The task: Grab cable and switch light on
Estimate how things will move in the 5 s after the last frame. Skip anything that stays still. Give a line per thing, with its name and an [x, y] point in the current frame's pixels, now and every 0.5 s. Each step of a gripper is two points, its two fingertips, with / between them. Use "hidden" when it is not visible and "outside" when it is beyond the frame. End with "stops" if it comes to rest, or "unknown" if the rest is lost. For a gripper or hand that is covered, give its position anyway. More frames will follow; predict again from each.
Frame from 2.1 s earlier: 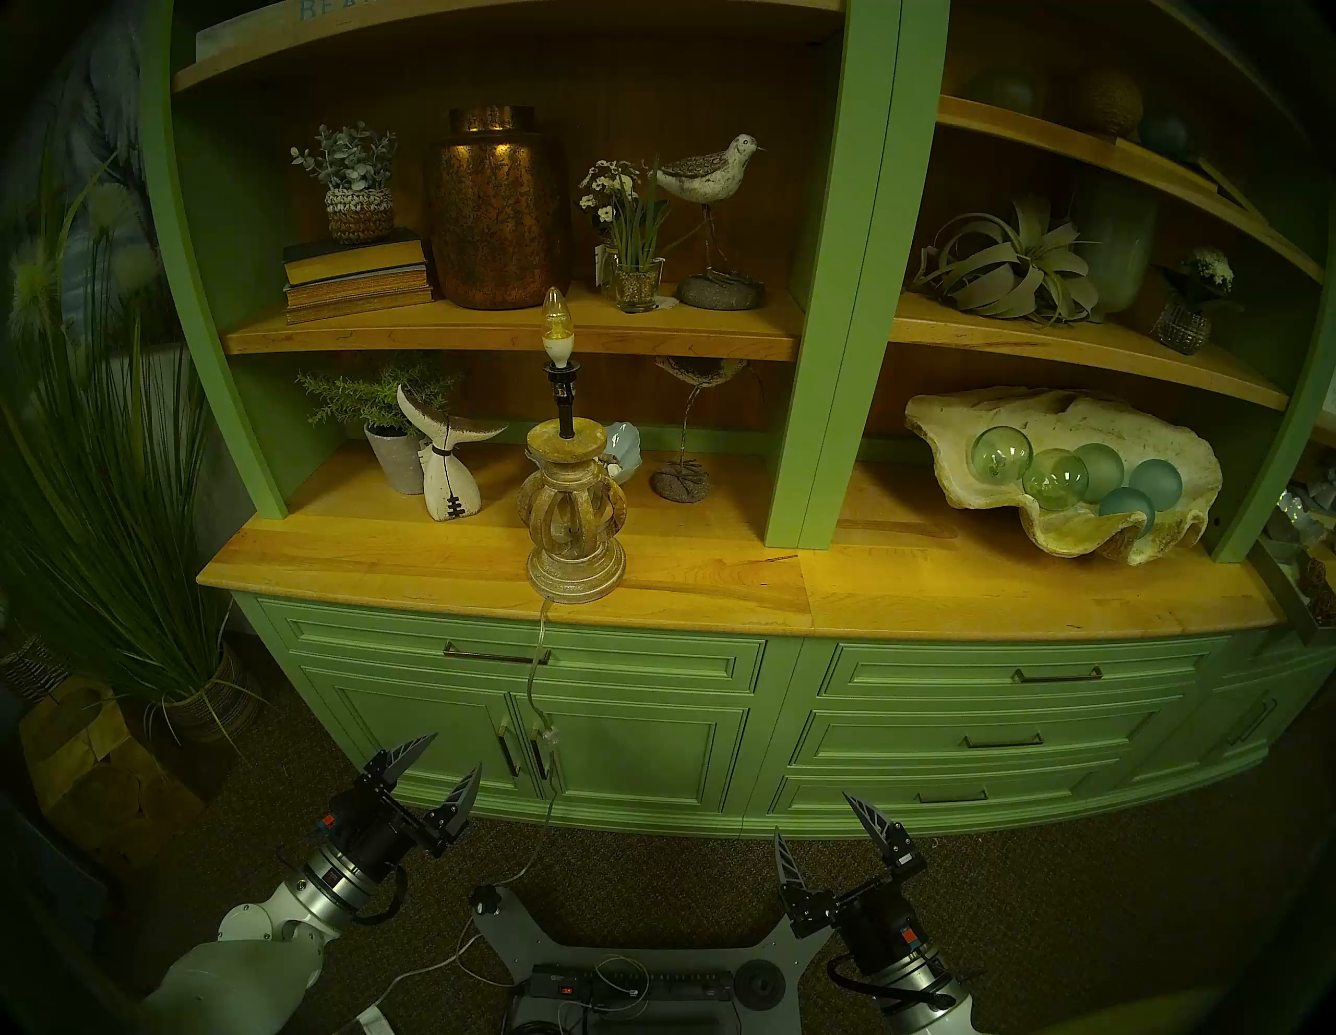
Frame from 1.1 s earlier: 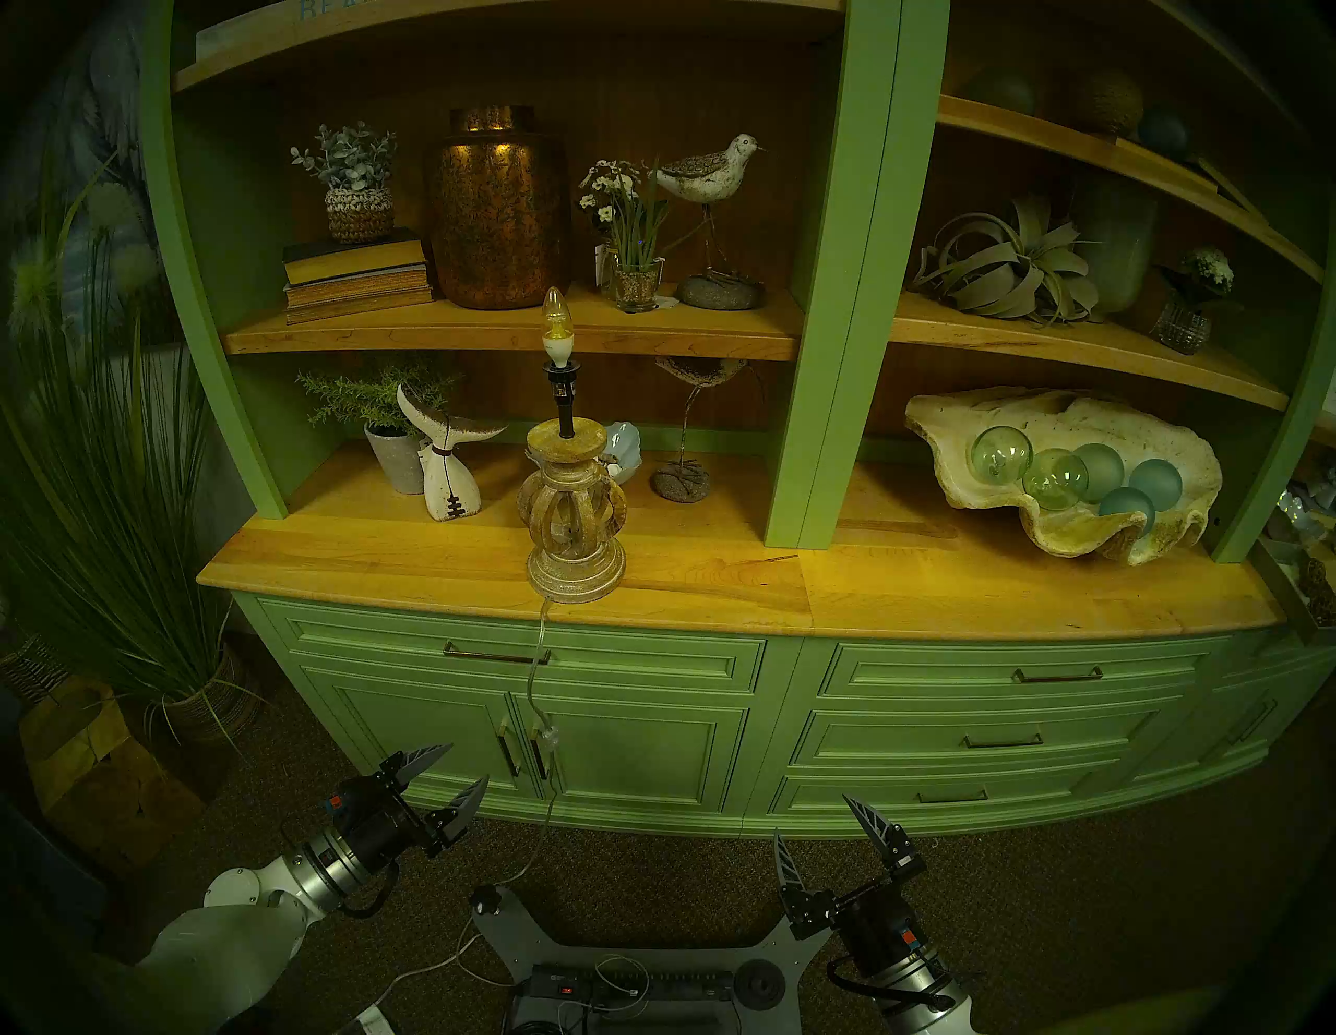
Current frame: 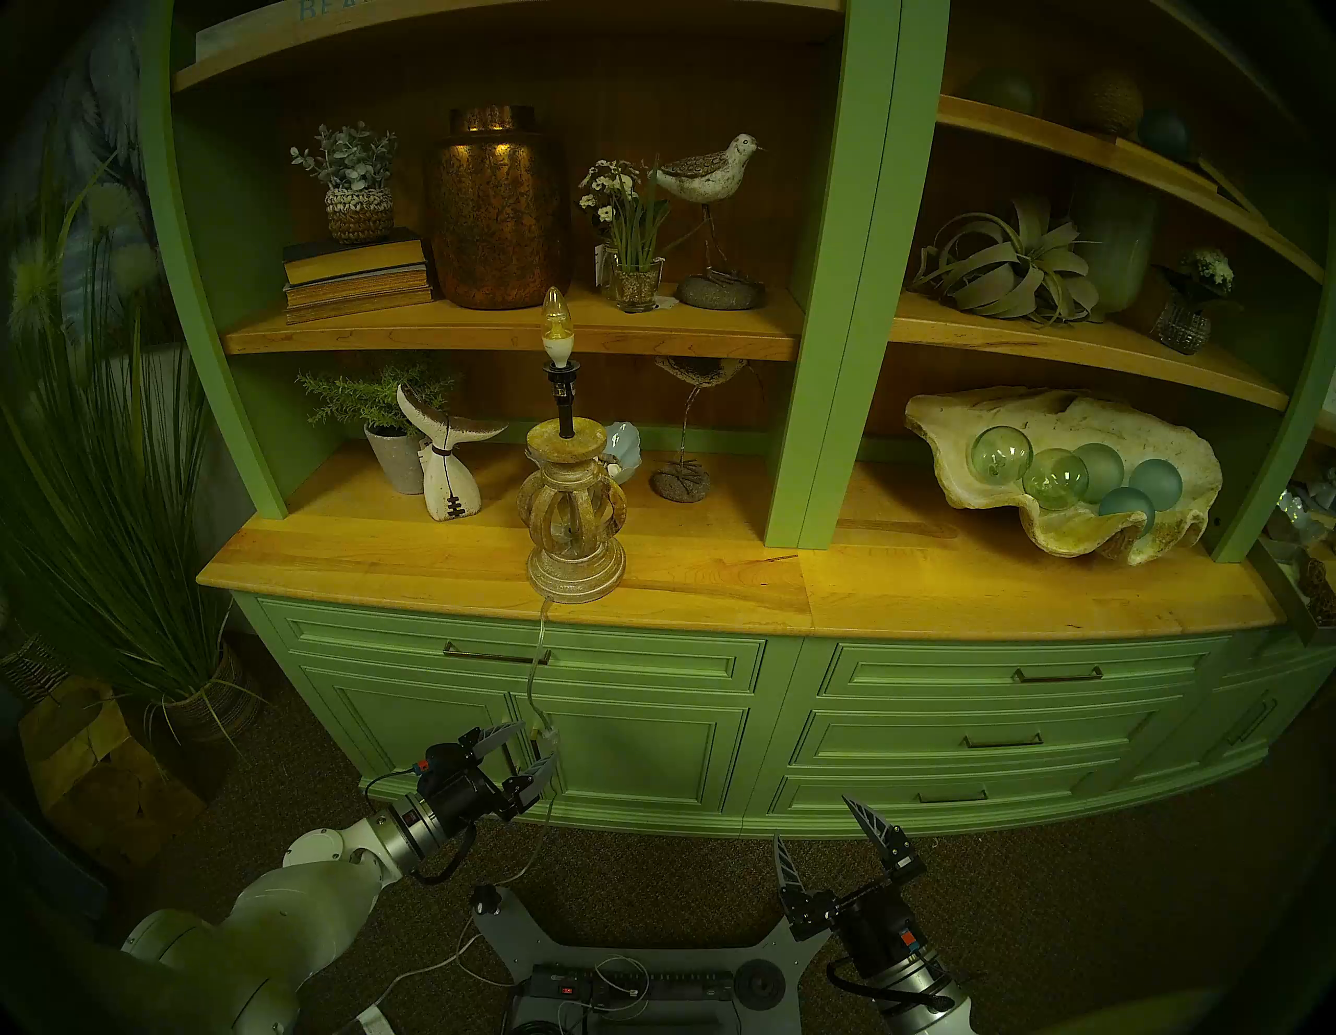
lamp cord inline switch: [547, 737] [547, 737] [547, 737] [548, 737] [551, 737] [554, 738] [560, 744] [568, 753] [563, 725] [561, 707] [563, 706]
robot's left gripper: [502, 736]/[533, 764] [519, 736]/[551, 762] [514, 724]/[546, 748] [532, 720]/[566, 742] [544, 724]/[579, 747] [540, 729]/[575, 749] [551, 741]/[558, 745] [560, 749]/[561, 750] [541, 726]/[542, 727] [549, 702]/[550, 703] [541, 691]/[542, 692]

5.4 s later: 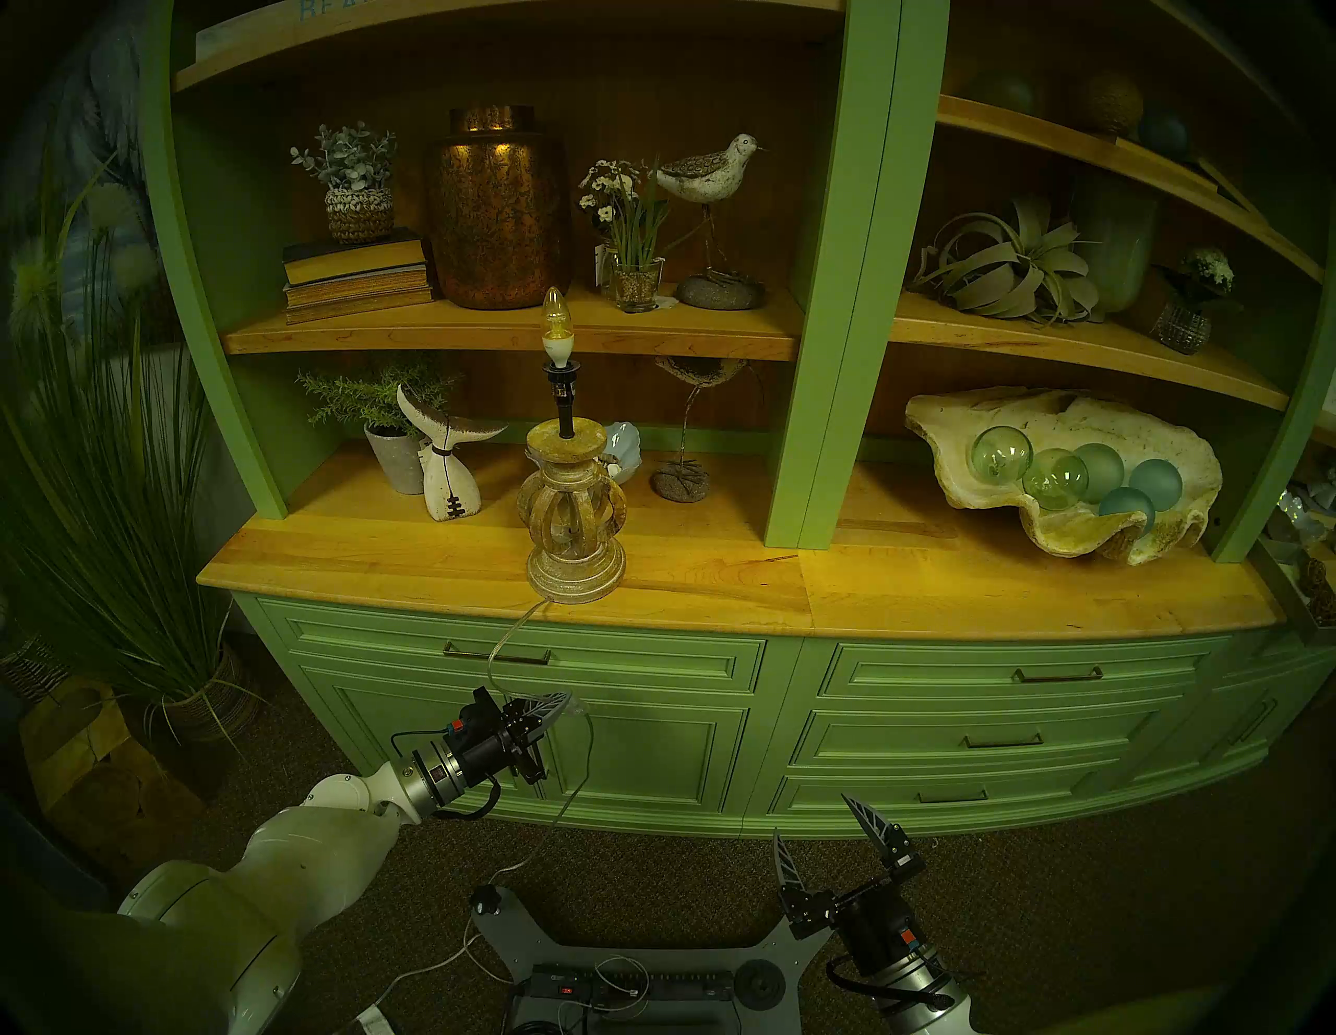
lamp cord inline switch: [566, 705] [561, 707] [556, 709] [551, 712] [550, 700] [546, 688] [544, 682] stops
robot's left gripper: [545, 705]/[546, 706] [529, 699]/[530, 700] [537, 710]/[538, 712] [526, 705]/[527, 707] [520, 691]/[521, 693] [515, 680]/[516, 682] [512, 675]/[513, 677] stops
robot's right gripper: [861, 831]/[798, 866] [861, 832]/[798, 866] [861, 831]/[798, 866] [861, 830]/[798, 865] [861, 830]/[798, 865] [861, 830]/[798, 865] [861, 830]/[798, 865] [861, 830]/[798, 865] [861, 830]/[798, 865] [861, 827]/[798, 862] [817, 769]/[751, 809]

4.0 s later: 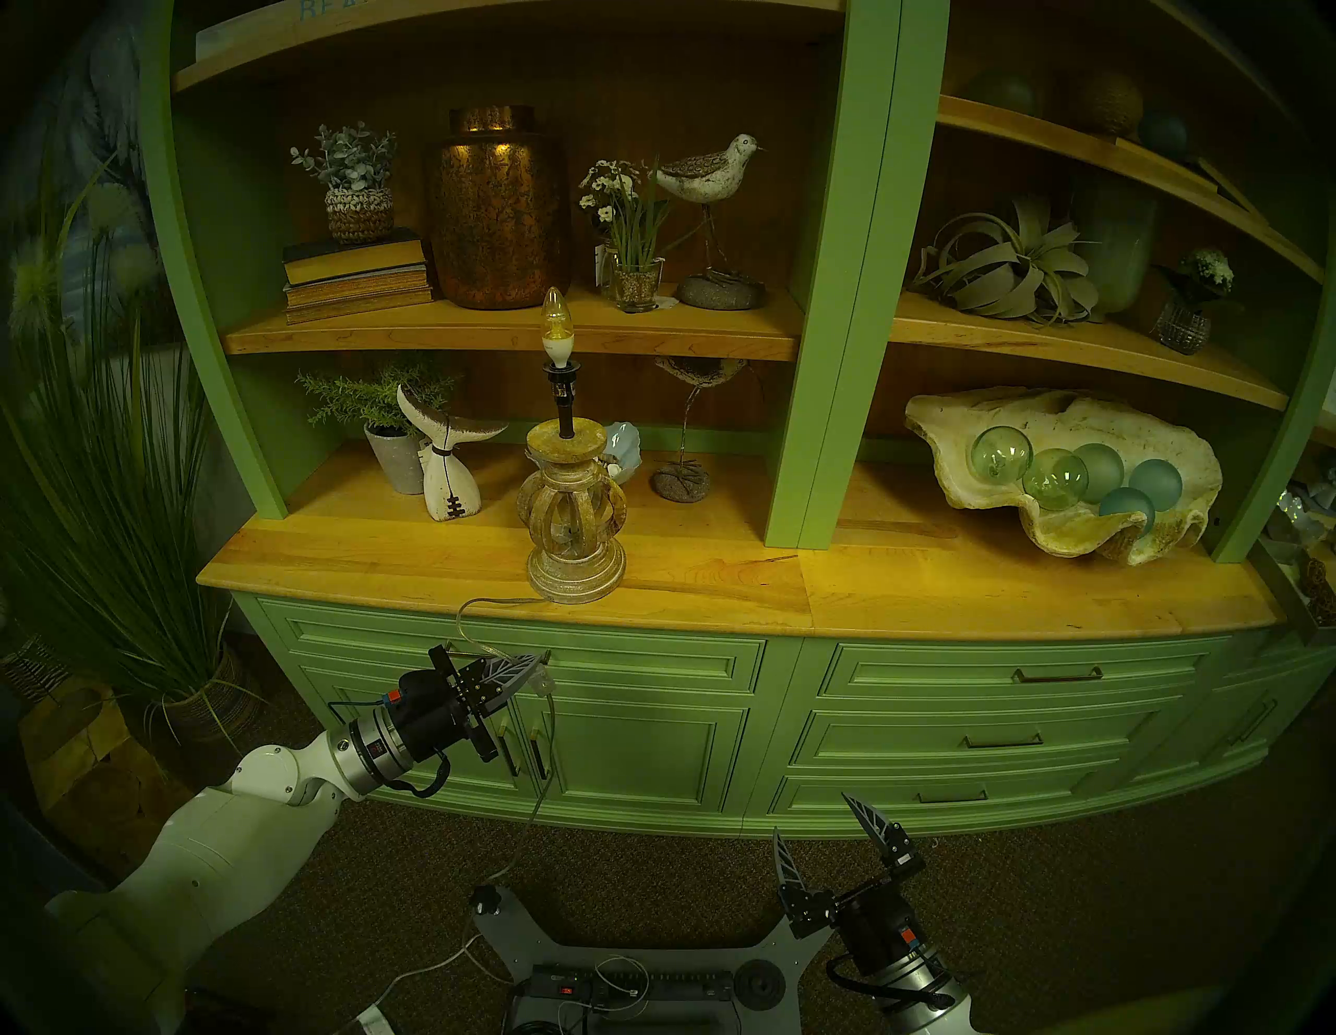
robot's right gripper: [861, 830]/[798, 865] [861, 827]/[798, 862] [817, 769]/[751, 809] [759, 747]/[705, 802] [734, 722]/[693, 786] [704, 723]/[669, 790] [677, 698]/[640, 759] [654, 687]/[619, 749] [640, 694]/[609, 760] [633, 664]/[612, 732] [617, 685]/[599, 749]

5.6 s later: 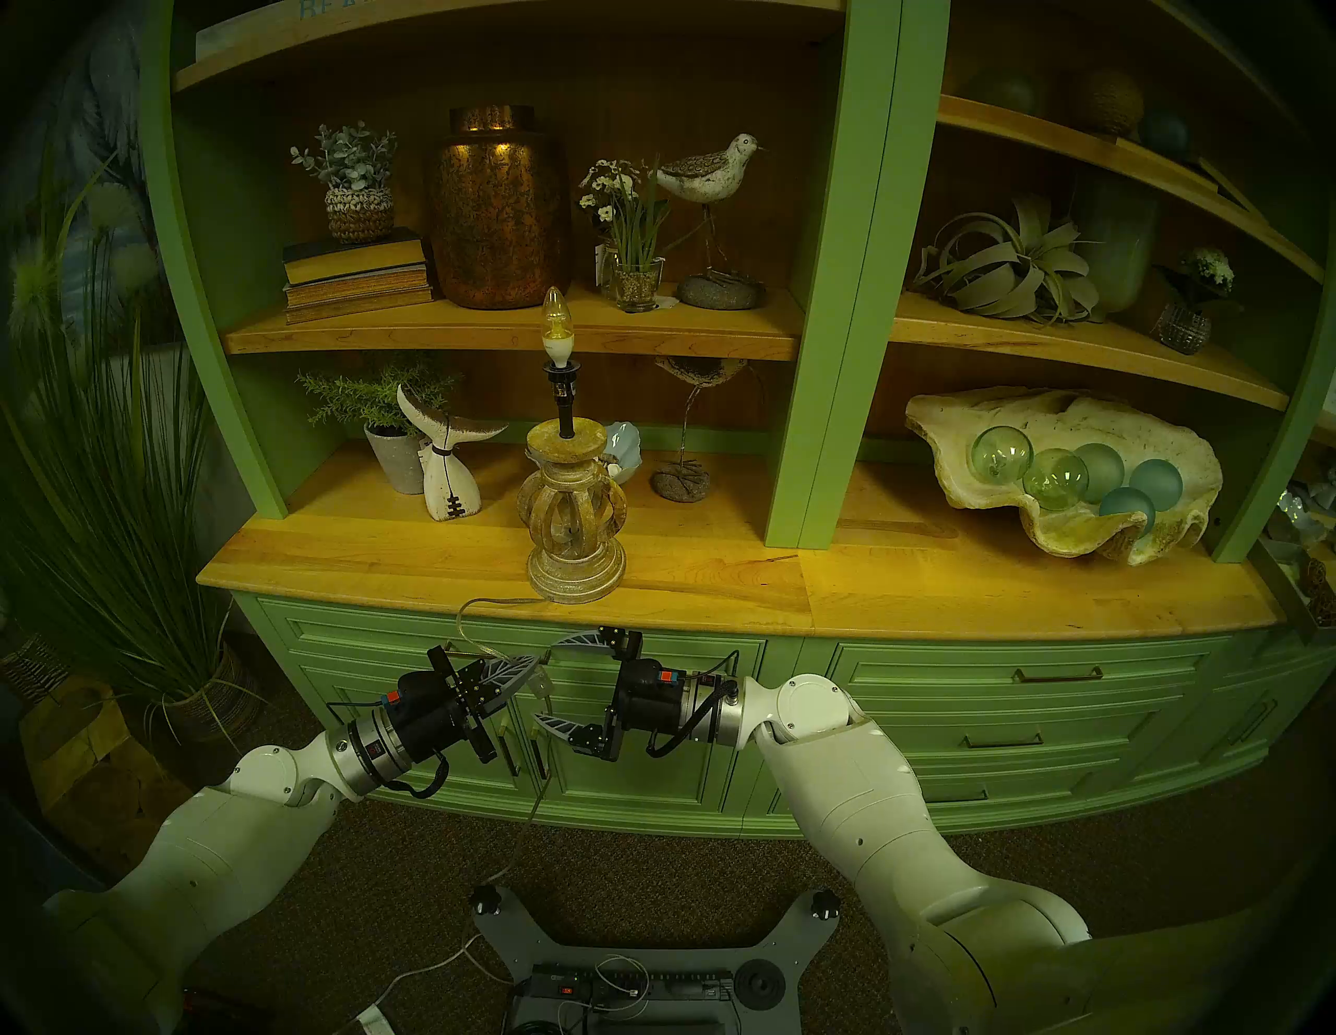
robot's right gripper: [585, 657]/[568, 720] [582, 653]/[565, 714] [586, 657]/[571, 704] [572, 665]/[560, 710] [563, 676]/[557, 699] [560, 685]/[559, 689] [568, 675]/[555, 723] [562, 696]/[561, 700] [563, 680]/[556, 708] [558, 680]/[552, 701] [557, 670]/[548, 706]

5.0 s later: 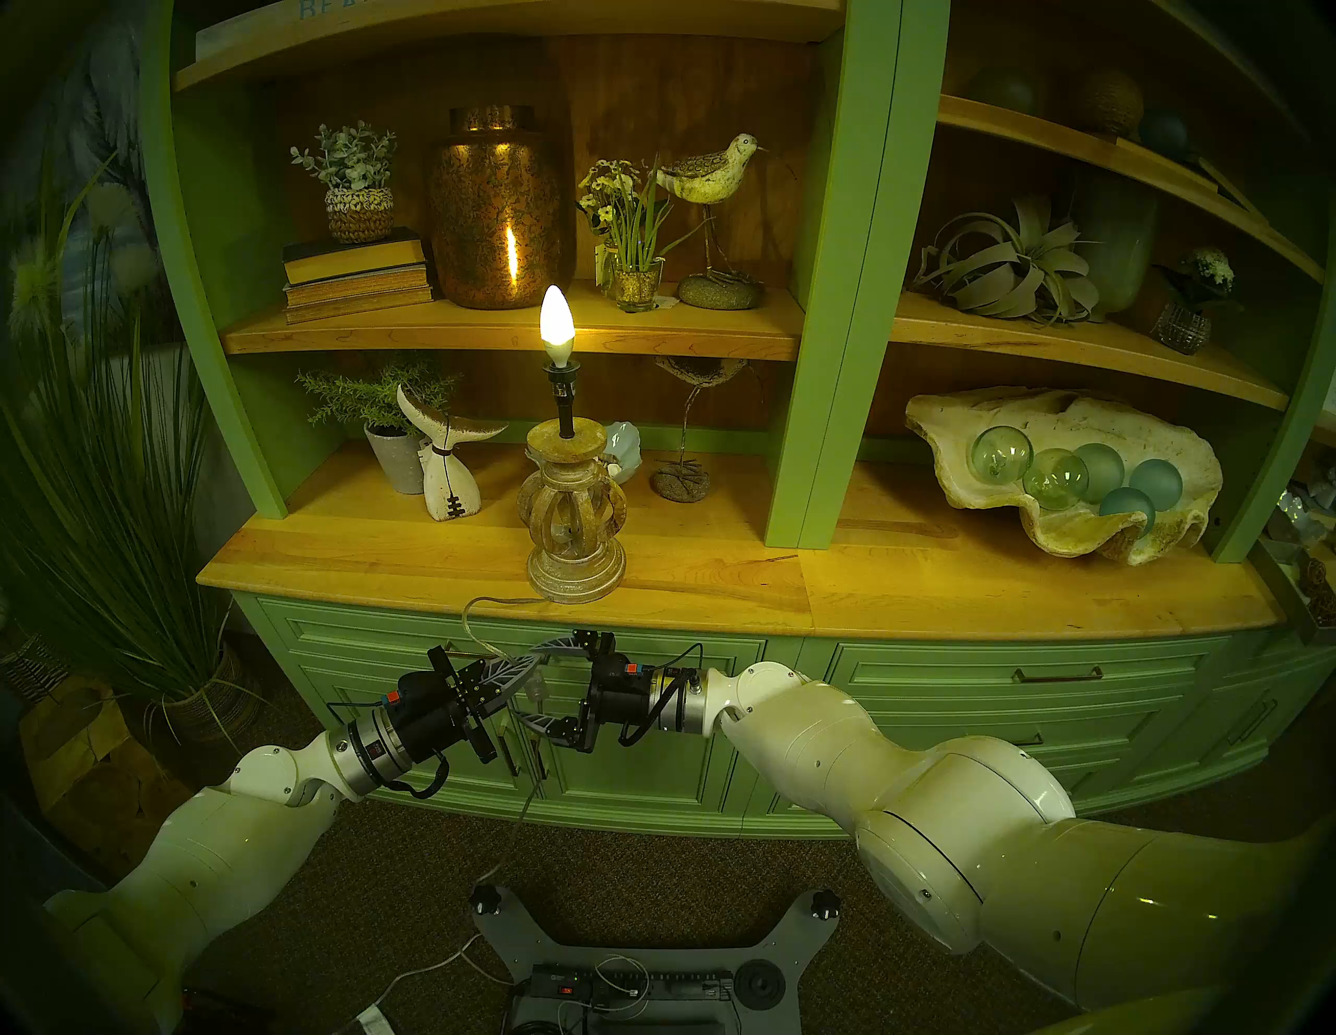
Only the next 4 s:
lamp cord inline switch: [532, 682] [534, 682] [534, 682] [534, 684] [534, 684] [534, 687] [507, 722] [535, 736] [541, 732]
robot's left gripper: [506, 670]/[507, 672] [506, 670]/[508, 672] [507, 670]/[508, 672] [507, 671]/[508, 674] [507, 673]/[508, 675] [507, 673]/[508, 675] [492, 658]/[522, 710] [453, 731]/[484, 780] [414, 757]/[448, 805]
robot's right gripper: [557, 670]/[548, 706] [567, 669]/[554, 729] [607, 667]/[590, 727] [639, 714]/[620, 778] [655, 779]/[634, 848] [700, 779]/[673, 846] [724, 780]/[692, 849] [723, 781]/[687, 858] [762, 768]/[720, 842]

